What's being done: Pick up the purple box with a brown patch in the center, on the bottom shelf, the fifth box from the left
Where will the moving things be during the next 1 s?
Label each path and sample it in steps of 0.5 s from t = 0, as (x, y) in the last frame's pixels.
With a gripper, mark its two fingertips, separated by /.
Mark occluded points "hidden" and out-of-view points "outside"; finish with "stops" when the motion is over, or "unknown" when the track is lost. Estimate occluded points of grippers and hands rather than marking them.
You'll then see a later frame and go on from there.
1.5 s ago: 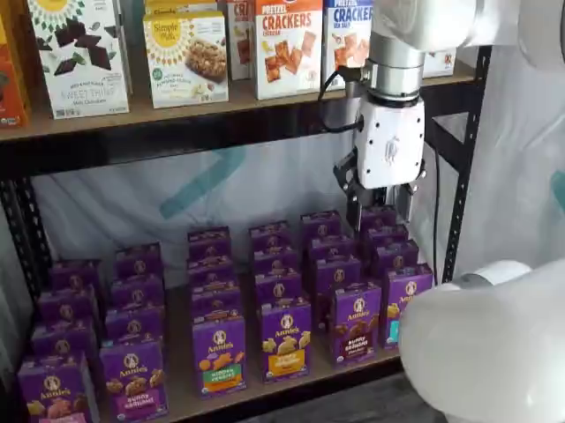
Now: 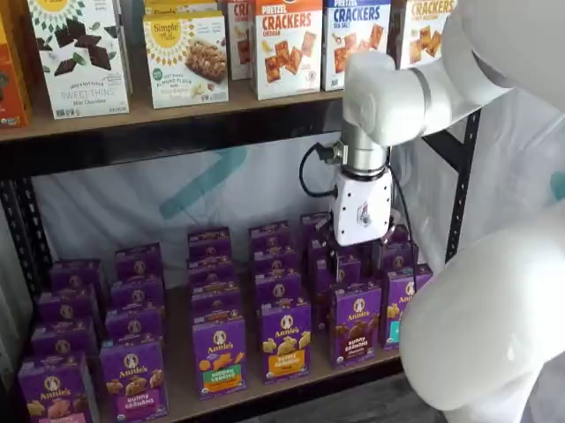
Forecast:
white robot gripper with black fingers: (334, 278)/(378, 270) (328, 293)/(370, 286) (328, 306)/(368, 298)

